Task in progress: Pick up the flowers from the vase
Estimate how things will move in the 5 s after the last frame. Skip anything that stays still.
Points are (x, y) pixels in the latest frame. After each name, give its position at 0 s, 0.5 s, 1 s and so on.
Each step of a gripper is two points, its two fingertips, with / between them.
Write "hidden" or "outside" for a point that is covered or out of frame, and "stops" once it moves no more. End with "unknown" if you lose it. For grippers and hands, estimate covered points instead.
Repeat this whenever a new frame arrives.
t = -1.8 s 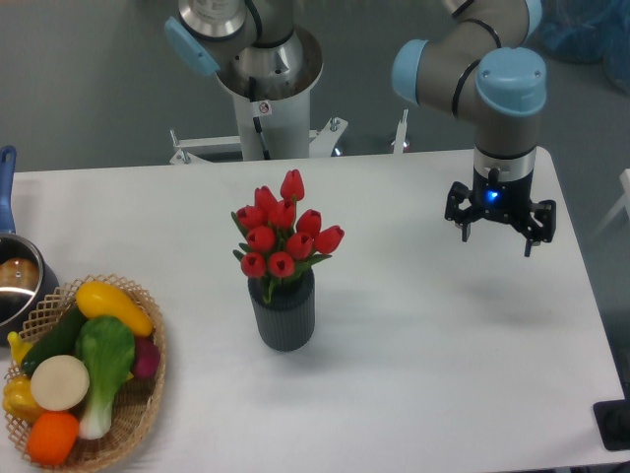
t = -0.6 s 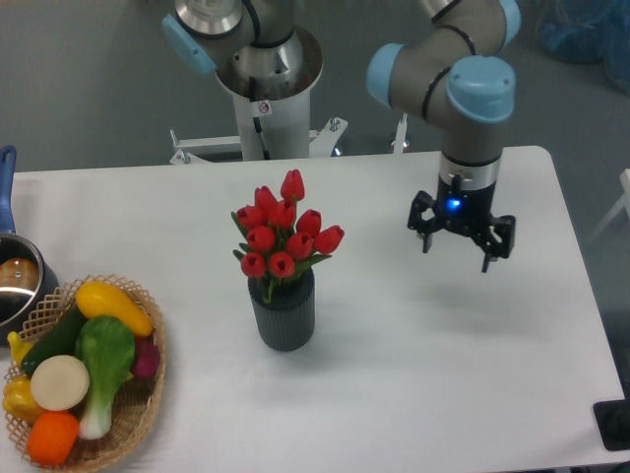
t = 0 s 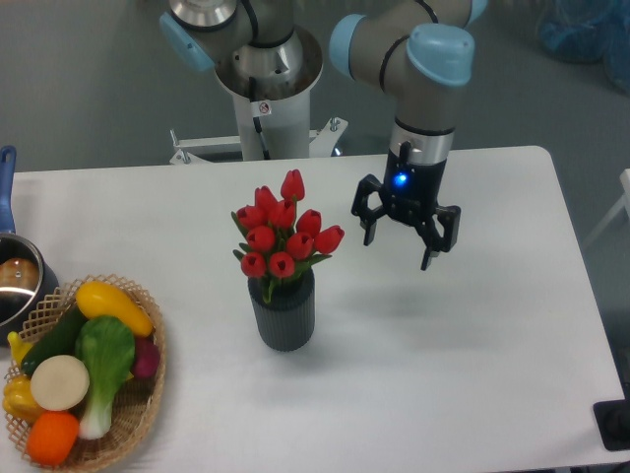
red tulip bouquet: (283, 246) (283, 246) (283, 246) (283, 246) (283, 246) (283, 246) (283, 249) (279, 247) (273, 251) (268, 252) (264, 245)
gripper: (421, 266)/(369, 243) (395, 270)/(345, 244) (379, 274)/(331, 245) (365, 275)/(317, 245) (346, 278)/(298, 245) (338, 284)/(290, 249) (332, 289)/(285, 252) (321, 287)/(280, 254) (297, 280)/(277, 264) (286, 272)/(275, 262) (281, 263)/(275, 258)

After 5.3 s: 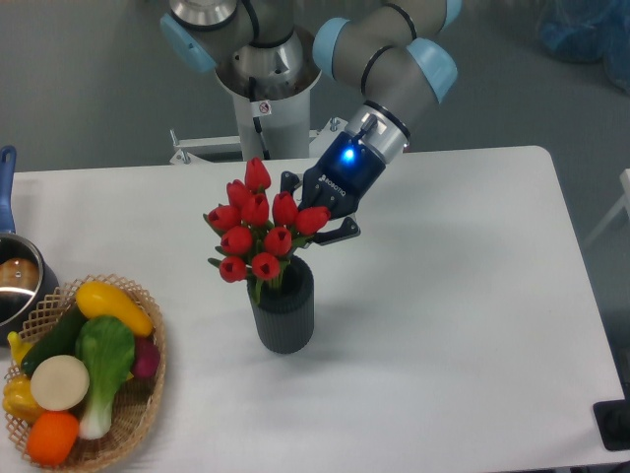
red tulip bouquet: (266, 239) (276, 231) (284, 222) (292, 209) (300, 190) (304, 171) (333, 161) (375, 154) (420, 180) (465, 210) (474, 247)
gripper: (283, 258)/(278, 253) (293, 250)/(287, 245) (301, 243)/(294, 238) (310, 229)/(302, 224) (314, 212)/(306, 207) (313, 192)/(305, 187) (342, 173)/(334, 168) (390, 172)/(381, 168) (446, 199)/(437, 196) (492, 218)/(487, 216) (497, 251)/(494, 250)

